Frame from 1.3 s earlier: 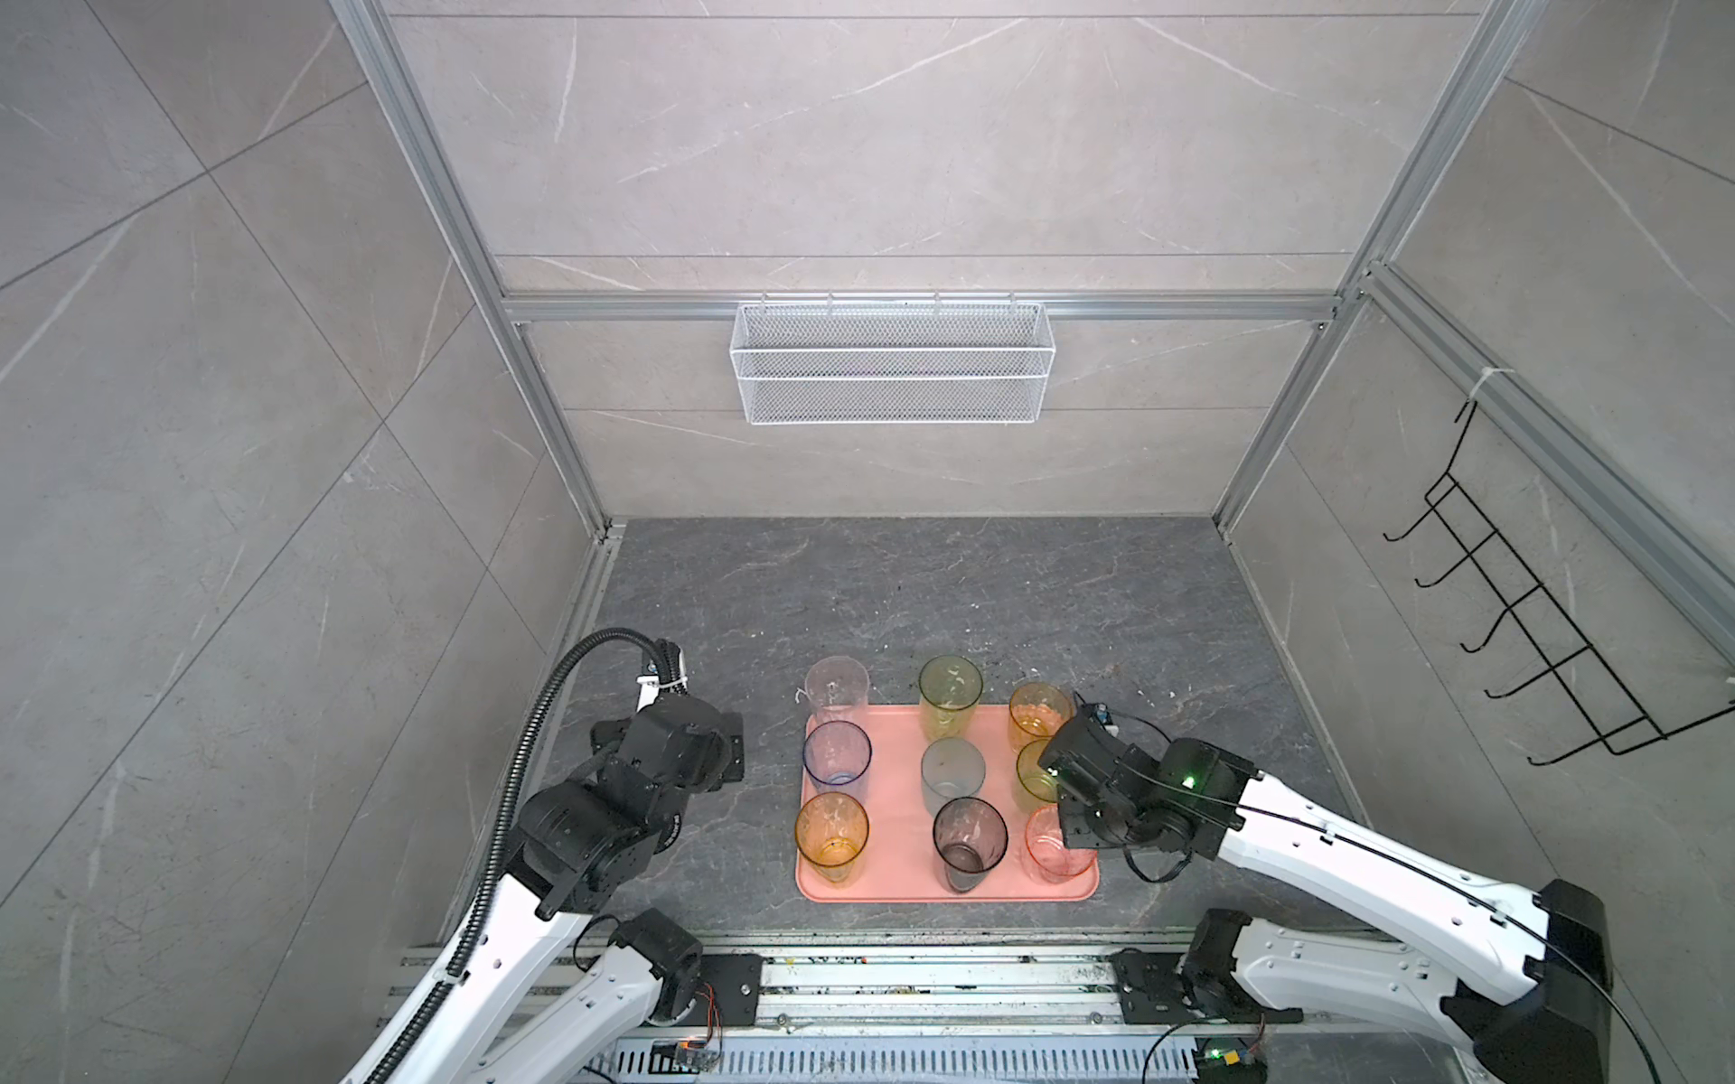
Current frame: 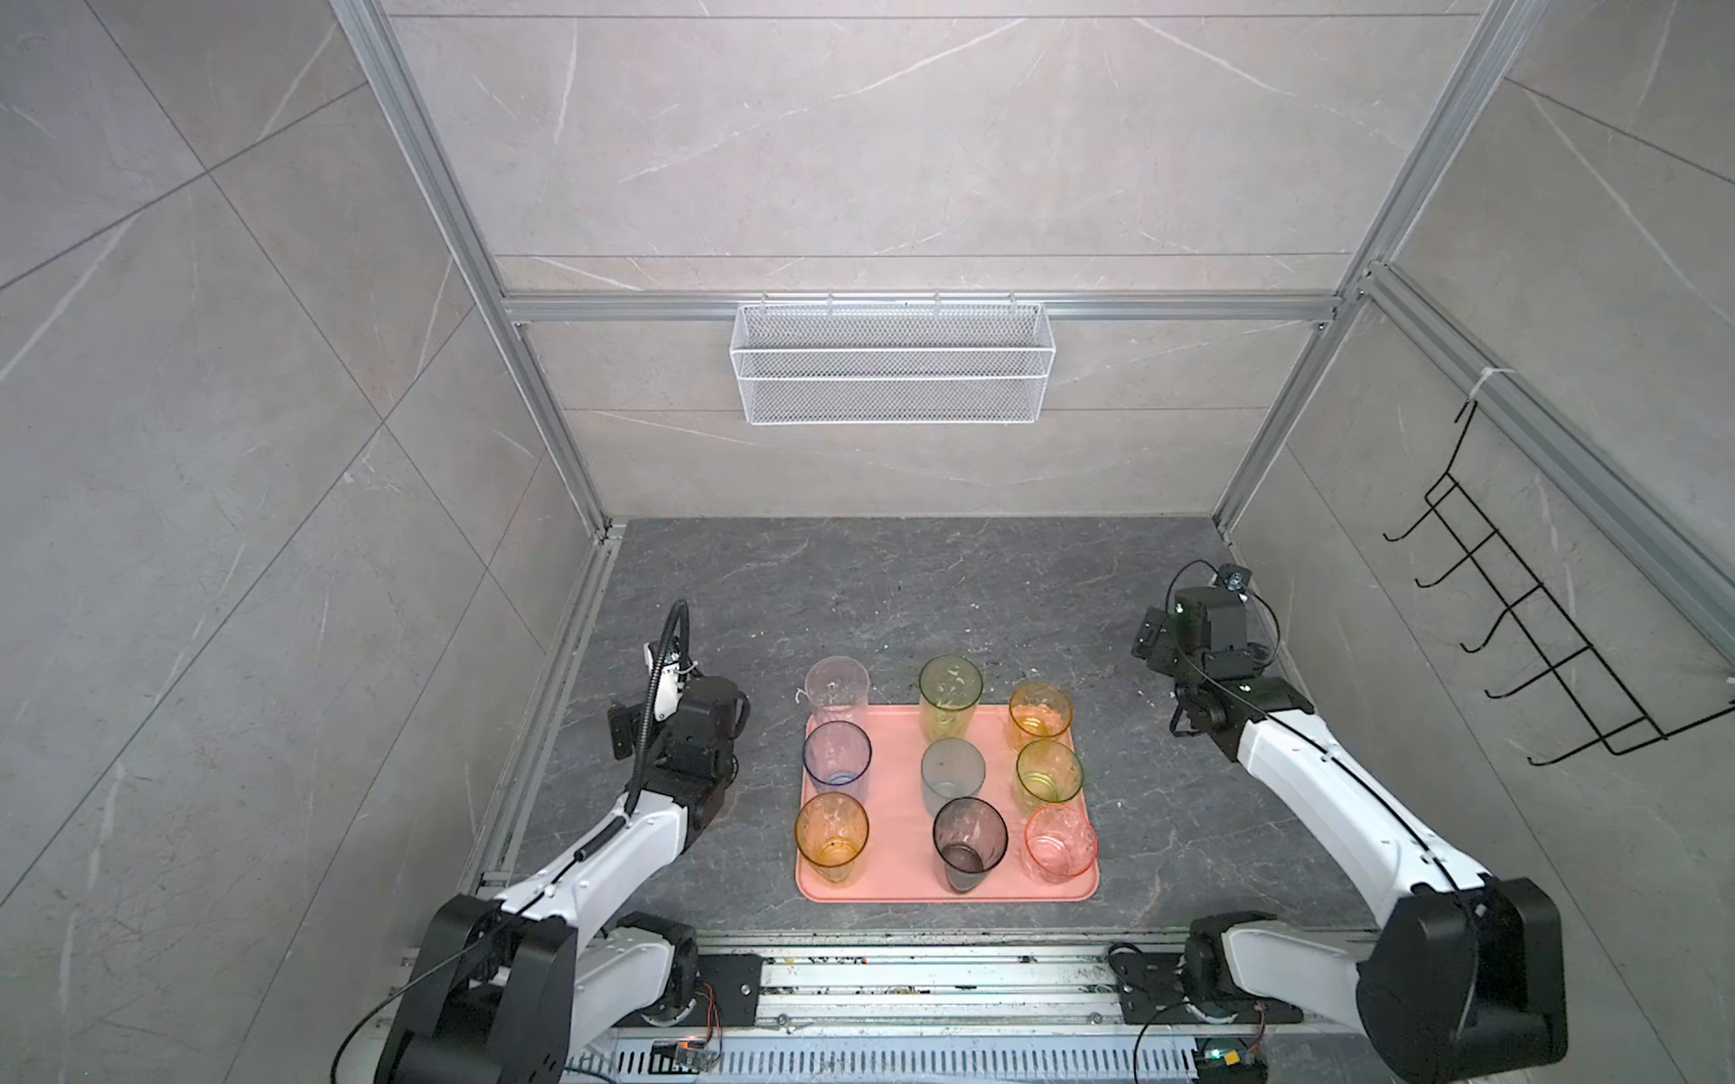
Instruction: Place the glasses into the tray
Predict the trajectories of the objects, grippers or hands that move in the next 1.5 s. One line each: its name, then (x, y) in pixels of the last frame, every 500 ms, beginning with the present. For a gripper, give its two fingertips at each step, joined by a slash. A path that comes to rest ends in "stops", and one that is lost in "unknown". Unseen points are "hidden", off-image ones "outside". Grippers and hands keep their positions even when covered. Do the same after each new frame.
right gripper: (1147, 659)/(1212, 648) (1133, 674)/(1200, 666) (1120, 689)/(1188, 684) (1106, 705)/(1177, 702)

